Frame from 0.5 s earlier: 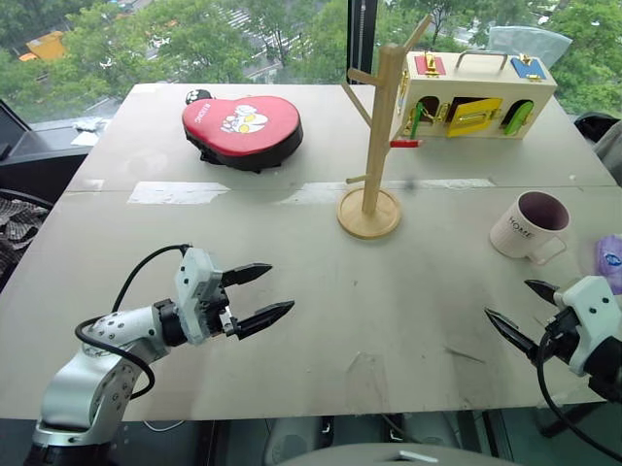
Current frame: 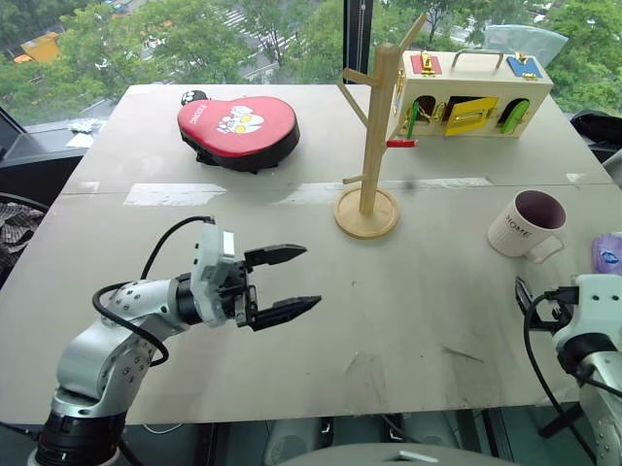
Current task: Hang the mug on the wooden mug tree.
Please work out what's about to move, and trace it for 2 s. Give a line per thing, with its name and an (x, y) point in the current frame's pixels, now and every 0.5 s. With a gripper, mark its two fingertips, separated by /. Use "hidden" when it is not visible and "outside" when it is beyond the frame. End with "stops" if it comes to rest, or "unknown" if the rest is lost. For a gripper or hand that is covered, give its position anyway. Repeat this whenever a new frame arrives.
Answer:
pale pink HOME mug: (529, 227) (529, 227) (499, 215) (449, 191) (398, 168)
left gripper: (307, 249)/(322, 297) (316, 254)/(330, 307) (304, 253)/(321, 305) (282, 252)/(304, 301) (259, 251)/(287, 298)
right gripper: (517, 278)/(573, 276) (537, 251)/(565, 250) (518, 224)/(526, 221) (472, 183)/(477, 178) (426, 143)/(428, 135)

